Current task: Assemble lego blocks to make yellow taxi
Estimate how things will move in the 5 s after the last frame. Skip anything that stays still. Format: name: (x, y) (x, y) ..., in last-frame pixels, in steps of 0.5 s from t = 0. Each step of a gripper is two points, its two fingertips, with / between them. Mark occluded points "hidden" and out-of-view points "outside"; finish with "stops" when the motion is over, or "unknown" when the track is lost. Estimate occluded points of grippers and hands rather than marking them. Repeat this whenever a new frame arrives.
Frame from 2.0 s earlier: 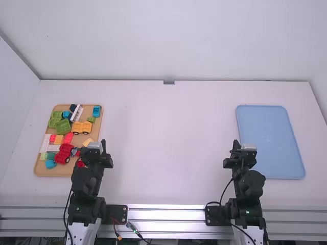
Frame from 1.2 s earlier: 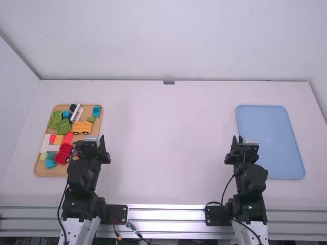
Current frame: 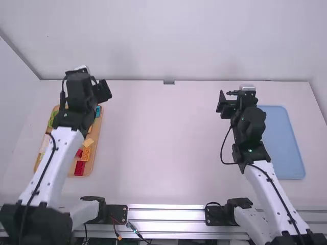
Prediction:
robot's left gripper: (83, 90)/(103, 83) (75, 90)/(91, 76) (77, 106)/(86, 89) (80, 122)/(87, 105) (81, 132)/(88, 115) (81, 136)/(87, 120) (81, 135)/(87, 118) (79, 136)/(86, 119) (76, 136)/(82, 119) (82, 138)/(88, 122) (83, 139)/(90, 124)
robot's right gripper: (221, 91)/(243, 91) (216, 83)/(241, 83) (215, 84)/(240, 83) (214, 83)/(239, 82) (210, 84)/(235, 82) stops

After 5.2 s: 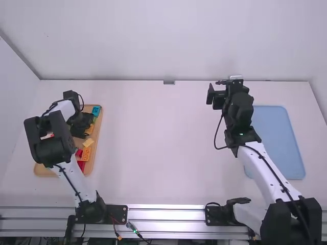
yellow lego car base: (84, 129) (84, 130) (83, 128) (96, 119) (133, 104) (155, 134) (168, 153) stops
robot's left gripper: (84, 138)/(91, 124) (85, 136)/(90, 126) (82, 139)/(88, 130) (83, 127)/(92, 119) (125, 112)/(136, 113) (162, 137)/(163, 149) (161, 148)/(161, 160) (162, 142)/(164, 161) (135, 108)/(151, 120) (78, 117)/(97, 109) (43, 128)/(65, 120)

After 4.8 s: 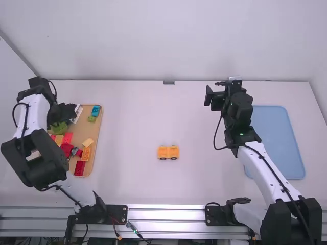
robot's left gripper: (52, 127)/(73, 118) (36, 132)/(59, 127) (46, 137)/(67, 136) (53, 138)/(68, 138) (54, 139)/(67, 138) (56, 143)/(68, 142) (53, 143)/(67, 141) (53, 142)/(66, 140) (53, 144)/(65, 141) (56, 144)/(67, 142) (53, 140)/(64, 138)

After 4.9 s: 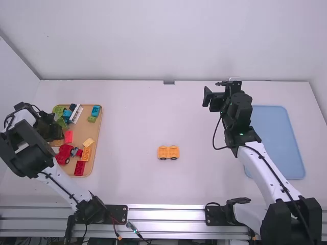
yellow lego block: (58, 141) (58, 141) hidden hidden hidden hidden (90, 101) (151, 110) (163, 112) stops
robot's left gripper: (53, 140)/(64, 138) (54, 142)/(63, 141) (56, 144)/(65, 142) (57, 144)/(65, 143) (58, 144)/(63, 143) (59, 130)/(64, 129) (87, 105)/(92, 106) (149, 109)/(152, 113) (165, 112)/(167, 117) (168, 114)/(169, 119) (168, 114)/(169, 119)
robot's right gripper: (205, 88)/(228, 87) (205, 88)/(228, 87) (205, 88)/(228, 87) (205, 89)/(228, 88) (205, 88)/(228, 88) (205, 89)/(228, 88) (199, 89)/(221, 86) (173, 103)/(182, 90) (173, 118)/(173, 103) (166, 123)/(165, 108) (164, 116)/(164, 108)

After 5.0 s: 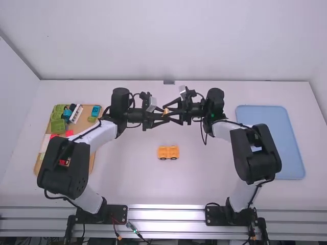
yellow lego block: (166, 113) (165, 113) (166, 112) (174, 108) (184, 126) (194, 144) (194, 146) (194, 147) (195, 149) stops
robot's left gripper: (168, 114)/(169, 119) (168, 114)/(168, 119) (166, 107)/(169, 125) (148, 103)/(159, 115) (125, 91)/(139, 99) (125, 89)/(140, 97) (127, 90)/(141, 98) stops
robot's right gripper: (164, 116)/(164, 108) (164, 115)/(163, 110) (164, 111)/(164, 106) (170, 102)/(173, 100) (183, 120)/(190, 119) (192, 140)/(198, 141) (195, 139)/(200, 144) (196, 144)/(199, 150) (196, 144)/(198, 150) (203, 150)/(204, 156) (200, 148)/(201, 154)

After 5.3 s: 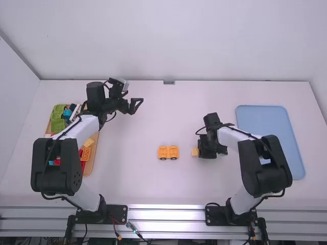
robot's left gripper: (128, 91)/(143, 100) (128, 92)/(143, 100) (128, 92)/(143, 100) (128, 91)/(143, 99) (136, 99)/(146, 111) (158, 110)/(161, 129) (160, 116)/(163, 137) (160, 116)/(163, 136) (160, 116)/(163, 136) (160, 116)/(163, 136) (159, 120)/(162, 140)
robot's right gripper: (199, 150)/(200, 156) (197, 143)/(199, 162) (192, 127)/(199, 146) (183, 128)/(191, 120) (189, 138)/(188, 118) (197, 148)/(195, 127) (194, 159)/(193, 138) (197, 159)/(194, 142) (195, 157)/(193, 144) (194, 155)/(192, 148) (193, 153)/(192, 148)

